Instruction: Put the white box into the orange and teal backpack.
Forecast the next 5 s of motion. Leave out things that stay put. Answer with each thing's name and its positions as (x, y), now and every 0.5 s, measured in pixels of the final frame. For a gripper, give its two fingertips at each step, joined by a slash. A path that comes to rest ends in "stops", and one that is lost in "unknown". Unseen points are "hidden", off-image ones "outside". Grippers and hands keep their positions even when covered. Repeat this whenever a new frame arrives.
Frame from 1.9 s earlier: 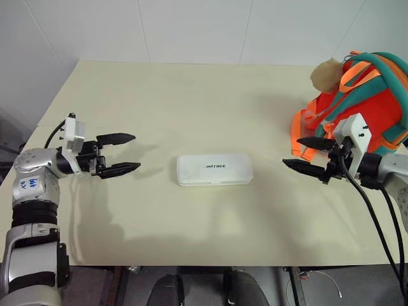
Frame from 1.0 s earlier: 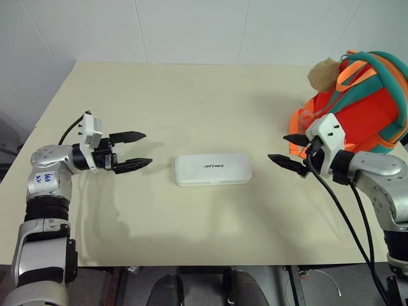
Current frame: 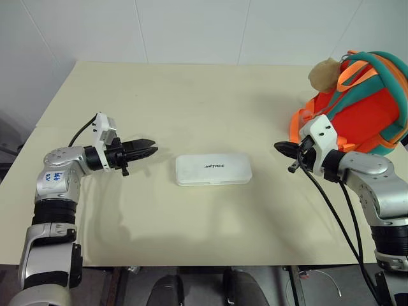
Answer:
white box: (214, 170) (214, 170) (214, 170) (217, 170) (214, 175) (215, 184) stops
left gripper: (156, 142)/(158, 149) (164, 168)/(166, 170) (173, 171)/(174, 172) (178, 168)/(179, 169) (175, 169)/(175, 170) (174, 180)/(175, 181) (172, 181)/(172, 183) (159, 167)/(160, 169) (155, 147)/(161, 156) (149, 140)/(160, 152) (148, 145)/(156, 147)
right gripper: (275, 144)/(273, 146) (269, 156)/(268, 157) (258, 163)/(257, 164) (254, 163)/(253, 165) (252, 172)/(251, 173) (253, 178)/(252, 180) (256, 182)/(255, 183) (278, 171)/(276, 175) (284, 164)/(274, 179) (284, 163)/(270, 177) (268, 175)/(257, 181)

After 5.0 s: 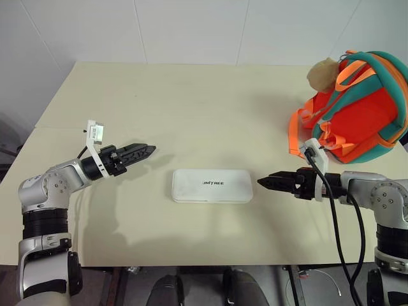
left gripper: (148, 145)/(156, 147) (148, 149)/(156, 155) (147, 164)/(156, 164) (145, 177)/(143, 167) (154, 183)/(150, 170) (163, 187)/(160, 175) (167, 188)/(167, 177) (172, 187)/(175, 177) (178, 183)/(182, 173) (180, 181)/(184, 171) (181, 179)/(185, 170)
right gripper: (268, 175)/(257, 181) (256, 182)/(245, 187) (251, 182)/(239, 189) (251, 183)/(238, 190) (250, 183)/(238, 189) (250, 185)/(240, 192) (251, 185)/(240, 193) (252, 186)/(241, 193) (255, 186)/(243, 193) stops

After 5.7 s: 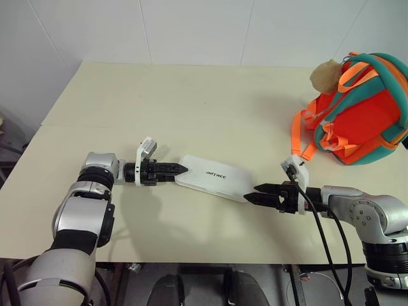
white box: (214, 178) (212, 179) (210, 181) (209, 180) (210, 177) (208, 170) (202, 158) (202, 146) (208, 137) stops
left gripper: (182, 178)/(188, 170) (180, 181)/(186, 176) (177, 184)/(185, 180) (178, 182)/(187, 173) (178, 179)/(186, 172) (175, 175)/(183, 168) (167, 168)/(174, 159) (164, 162)/(171, 150) (168, 158)/(175, 145) stops
right gripper: (254, 187)/(244, 196) (251, 185)/(241, 194) (249, 182)/(239, 193) (248, 186)/(238, 197) (248, 187)/(238, 199) (249, 188)/(240, 199) (252, 185)/(242, 196) (260, 175)/(249, 186) (291, 145)/(273, 154) (328, 124)/(309, 126) (340, 120)/(322, 124)

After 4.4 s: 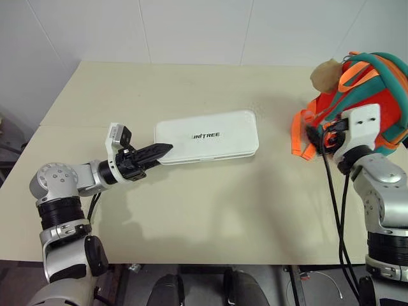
white box: (207, 138) (207, 137) (207, 136) (207, 136) (203, 135) (194, 135) (167, 127) (161, 125) (149, 118) (142, 113) (161, 120)
orange and teal backpack: (361, 108) (361, 108) (359, 106) (355, 103) (350, 101) (334, 100) (308, 108) (285, 135) (283, 163) (285, 160) (281, 158)
tan plush keychain: (326, 76) (326, 76) (322, 74) (316, 71) (311, 69) (294, 74) (254, 95) (225, 119) (215, 132) (205, 160) (205, 164)
left gripper: (166, 159)/(173, 146) (166, 158)/(173, 144) (166, 157)/(173, 144) (165, 157)/(172, 144) (163, 157)/(169, 143) (155, 158)/(161, 145) (131, 153)/(136, 137) (127, 150)/(131, 135) (115, 144)/(118, 129) (108, 137)/(111, 123) (124, 141)/(128, 129)
right gripper: (325, 125)/(307, 126) (338, 121)/(319, 124) (333, 109)/(314, 112) (321, 96)/(303, 100) (313, 92)/(304, 95) (288, 100)/(285, 102) (258, 122)/(256, 124) (242, 161)/(239, 163) (257, 207)/(254, 210) (265, 209)/(263, 211) (258, 204)/(256, 207)

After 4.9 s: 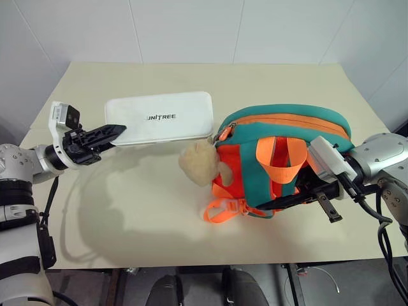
white box: (159, 119) (168, 127) (176, 131) (170, 136) (172, 139) (174, 143) (170, 136) (170, 146) (183, 148) (199, 148) (210, 146)
orange and teal backpack: (280, 158) (283, 156) (283, 155) (280, 153) (280, 152) (279, 150) (279, 150) (277, 150) (280, 151) (286, 153) (289, 153)
tan plush keychain: (203, 163) (212, 169) (209, 164) (205, 161) (205, 159) (206, 157) (206, 158) (206, 170) (212, 173) (218, 174) (223, 171)
left gripper: (122, 141)/(127, 128) (129, 144)/(135, 136) (137, 141)/(147, 145) (134, 140)/(142, 154) (141, 140)/(150, 156) (147, 140)/(159, 157) (145, 131)/(156, 149) (146, 137)/(154, 156) (160, 139)/(167, 157) (177, 138)/(184, 157) (190, 137)/(196, 155)
right gripper: (258, 205)/(256, 207) (258, 201)/(255, 204) (257, 199)/(254, 201) (256, 196)/(254, 198) (254, 193)/(252, 196) (252, 191)/(250, 193) (251, 191)/(249, 194) stops

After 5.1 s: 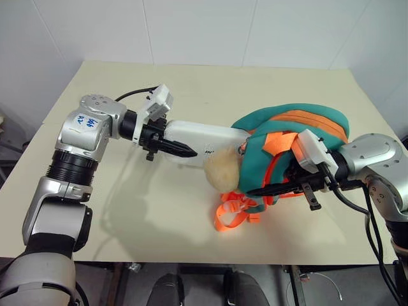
white box: (212, 145) (201, 129) (217, 135) (247, 142) (257, 143) (265, 145) hidden hidden hidden hidden hidden
orange and teal backpack: (289, 154) (280, 148) (276, 147) (276, 146) (280, 147) (282, 149) (277, 150) (271, 148) (269, 148) stops
tan plush keychain: (224, 170) (204, 157) (200, 158) (200, 154) (208, 158) (214, 161) (206, 160) (200, 156) (195, 143) (198, 127) (196, 131)
left gripper: (191, 137)/(198, 154) (184, 121)/(186, 138) (202, 128)/(203, 143) (226, 129)/(225, 144) (235, 132)/(234, 147) (244, 135)/(242, 150) (239, 122)/(231, 148) (213, 110)/(213, 136) (198, 105)/(201, 129) (191, 114)/(190, 135) (192, 108)/(198, 126)
right gripper: (249, 190)/(246, 193) (247, 185)/(244, 188) (242, 185)/(240, 187) (240, 185)/(238, 188) stops

